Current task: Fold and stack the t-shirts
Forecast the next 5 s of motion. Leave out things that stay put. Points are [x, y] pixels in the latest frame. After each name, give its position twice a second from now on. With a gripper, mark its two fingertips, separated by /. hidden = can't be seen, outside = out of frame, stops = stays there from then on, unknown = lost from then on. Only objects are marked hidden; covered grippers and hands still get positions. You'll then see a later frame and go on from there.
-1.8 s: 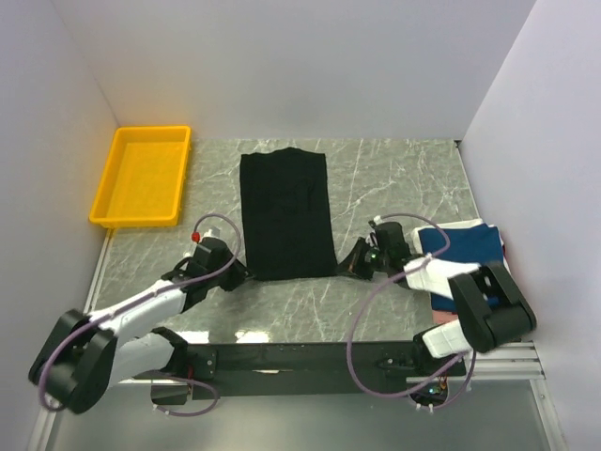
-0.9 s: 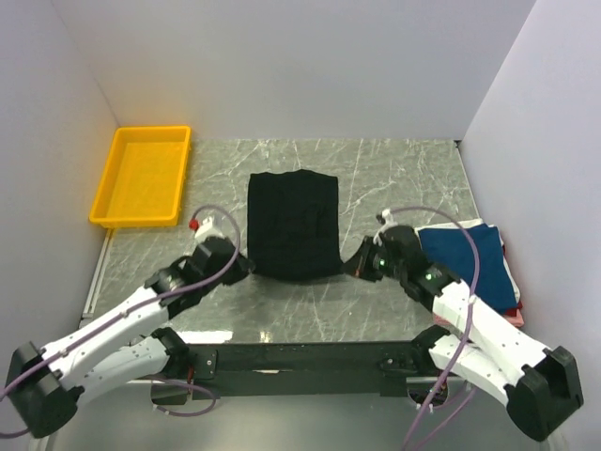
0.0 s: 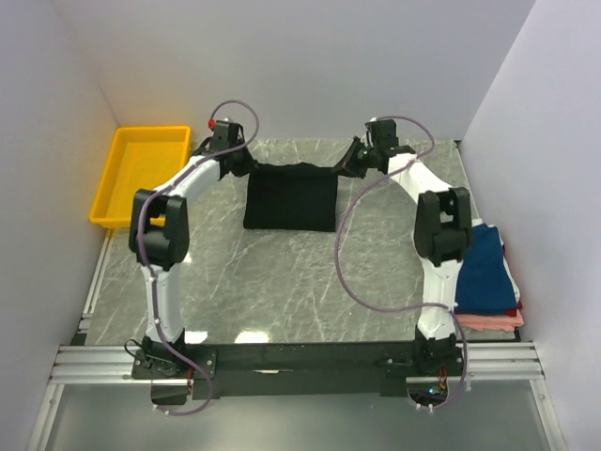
black t-shirt: [291, 196] [290, 190] [290, 188] [294, 198] [302, 228] [302, 240] [303, 253] [303, 261] [303, 261] [299, 246] [295, 232]
robot's left gripper: [256, 167]/[256, 167] [243, 164]/[258, 151] [240, 178]/[257, 166] [253, 211]/[269, 202] [269, 255]/[276, 252] [253, 281]/[271, 273] [250, 234]/[265, 228] [256, 232]/[268, 228] [263, 229]/[263, 229] [259, 202]/[259, 202] [243, 202]/[255, 196]
robot's right gripper: [332, 172]/[332, 172] [331, 162]/[340, 171] [325, 172]/[341, 180] [324, 213]/[332, 215] [338, 258]/[339, 258] [339, 274]/[352, 277] [342, 232]/[354, 235] [338, 231]/[347, 234] [342, 231]/[342, 231] [338, 203]/[338, 203] [332, 192]/[345, 199]

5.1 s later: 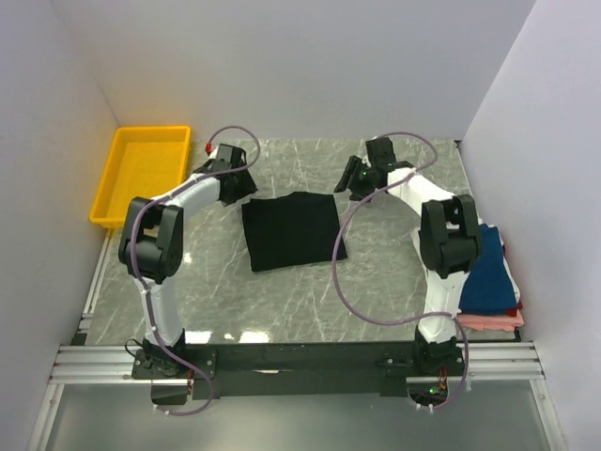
black t-shirt: [294, 231] [294, 231] [295, 232] [295, 234] [293, 235] [316, 225] [354, 212] [405, 211] [443, 211] [456, 203] [463, 213]
robot's left gripper: [236, 200]/[253, 191] [289, 224]/[291, 223] [301, 248]/[301, 248] [297, 251]/[297, 251] [296, 253]/[296, 253] [284, 232]/[284, 232] [284, 225]/[284, 225] [289, 223]/[289, 223] [290, 221]/[290, 221] stops
robot's right gripper: [336, 191]/[349, 198] [340, 197]/[352, 204] [337, 205]/[351, 212] [325, 222]/[342, 229] [321, 226]/[327, 227] [338, 227]/[338, 227] [394, 200]/[394, 200] [439, 194]/[439, 194] [470, 185]/[470, 185] [487, 175]/[487, 175] [497, 186]/[497, 186]

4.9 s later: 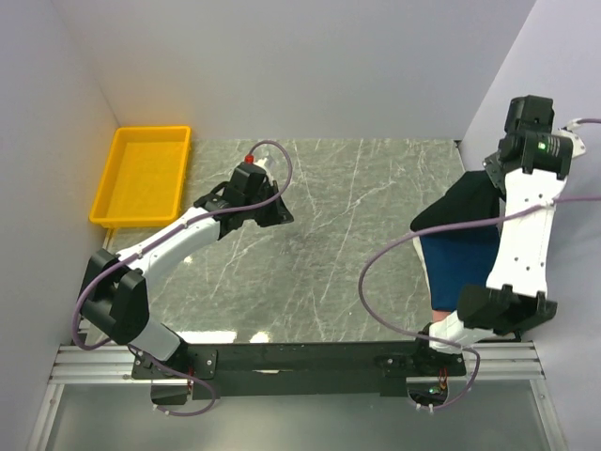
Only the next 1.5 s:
black t-shirt: [463, 209] [465, 242] [468, 275] [468, 275]
robot's left gripper: [293, 219]/[293, 219] [300, 228]/[300, 228] [300, 228]/[300, 228] [282, 232]/[283, 232]
robot's right gripper: [497, 180]/[497, 180] [482, 244]/[493, 266] [450, 222]/[468, 248] [363, 222]/[388, 236]

